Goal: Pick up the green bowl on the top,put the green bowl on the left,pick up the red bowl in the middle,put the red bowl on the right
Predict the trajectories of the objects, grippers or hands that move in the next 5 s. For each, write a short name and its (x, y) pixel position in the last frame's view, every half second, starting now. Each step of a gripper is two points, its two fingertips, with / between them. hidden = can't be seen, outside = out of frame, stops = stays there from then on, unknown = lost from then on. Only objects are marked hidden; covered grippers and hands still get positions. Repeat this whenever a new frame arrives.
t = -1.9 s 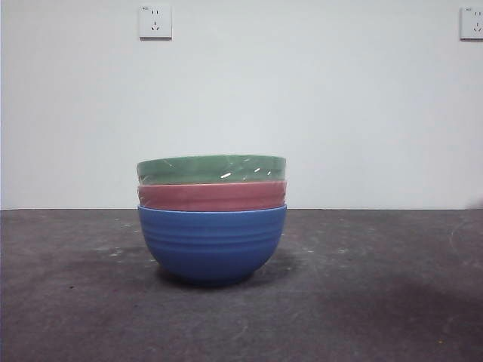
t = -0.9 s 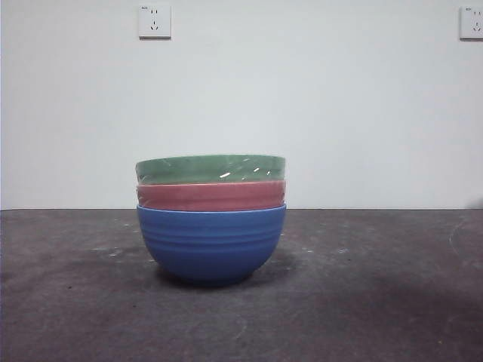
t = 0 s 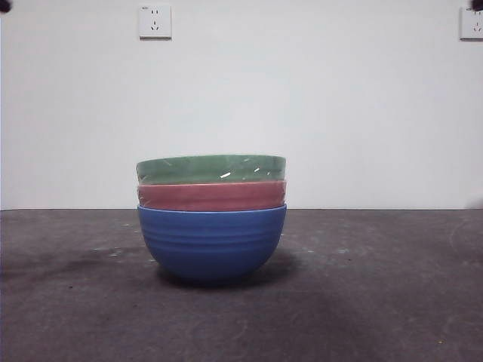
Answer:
green bowl: (211, 195) (211, 195) (211, 195) (211, 195) (211, 195) (192, 191) (173, 108) (46, 82) (53, 198) (56, 255) (56, 255)
red bowl: (211, 220) (211, 220) (211, 220) (211, 220) (211, 220) (196, 214) (205, 220) (207, 220) (210, 220) stops
blue bowl: (212, 244) (212, 244) (212, 244) (212, 244) (212, 244) (198, 236) (205, 242) (207, 242) (211, 242) stops
left gripper: (8, 9)/(23, 0) outside outside (177, 109)/(210, 86) (195, 169)/(215, 170) (200, 175)/(211, 178) (191, 84)/(201, 87) (69, 54)/(78, 59) (75, 180)/(88, 188) (78, 146)/(111, 134) outside
right gripper: (460, 0)/(472, 8) (413, 2)/(428, 27) (407, 1)/(431, 34) (404, 0)/(433, 39) (407, 0)/(437, 43) (408, 0)/(438, 44) (408, 1)/(440, 45) (411, 7)/(448, 51) (411, 6)/(448, 51) (380, 3)/(415, 40) (272, 21)/(303, 46)

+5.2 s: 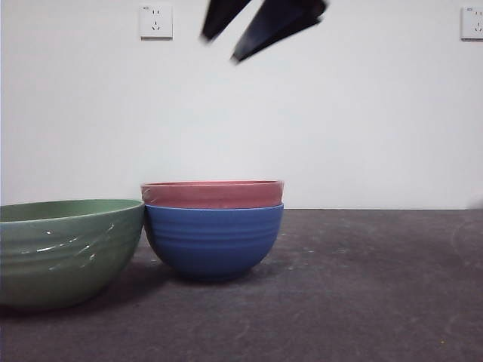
red bowl: (212, 220) (213, 220) (219, 215) (255, 174) (373, 122) (395, 229) (396, 245) stops
right gripper: (205, 38)/(235, 60) (165, 185)/(193, 183) (175, 199)/(185, 195) (208, 153)/(217, 149) (319, 104)/(328, 99) (330, 202)/(340, 198) outside outside outside outside outside

